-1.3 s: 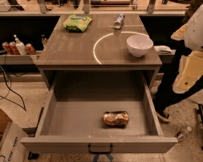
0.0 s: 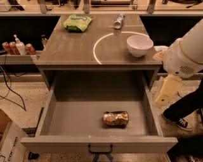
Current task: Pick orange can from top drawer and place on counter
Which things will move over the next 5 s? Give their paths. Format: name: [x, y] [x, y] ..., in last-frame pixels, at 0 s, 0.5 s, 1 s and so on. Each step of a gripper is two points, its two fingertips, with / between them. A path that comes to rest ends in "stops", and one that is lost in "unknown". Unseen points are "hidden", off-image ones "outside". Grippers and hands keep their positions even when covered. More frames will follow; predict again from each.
orange can: [116, 119] [116, 119] [116, 119] [116, 119] [116, 119] [116, 119] [116, 119] [116, 119] [114, 120] [115, 112] [116, 104]
clear plastic water bottle: [192, 159] [192, 157] [192, 155] [192, 156] [192, 156] [192, 155] [192, 155] [193, 155] [196, 155] [196, 153] [196, 151]
robot gripper with yellow fingers: [156, 105]/[154, 57] [151, 108]/[152, 64] [143, 111]/[147, 70] [135, 116]/[138, 78] [126, 121]/[131, 86] [122, 124]/[128, 92] [117, 127]/[124, 97] [113, 129]/[120, 105] [114, 126]/[117, 113] [115, 118]/[118, 105] [117, 111]/[119, 97]

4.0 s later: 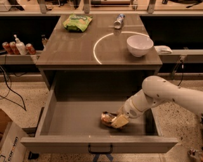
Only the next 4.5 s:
orange can: [114, 120] [115, 112] [116, 104] [116, 93] [114, 75] [111, 56] [105, 47] [99, 44] [97, 44] [96, 44]
clear plastic water bottle: [196, 155] [196, 153] [196, 151] [196, 150] [196, 150] [196, 150] hidden hidden hidden hidden
robot gripper with yellow fingers: [114, 126]/[117, 113] [115, 118]/[118, 105] [117, 111]/[119, 97] [118, 99]/[119, 85] [116, 81]/[116, 66] [114, 63]/[113, 47] [108, 54]/[107, 38] [102, 50]/[101, 36] [99, 50]/[99, 37] [99, 49]/[98, 37]

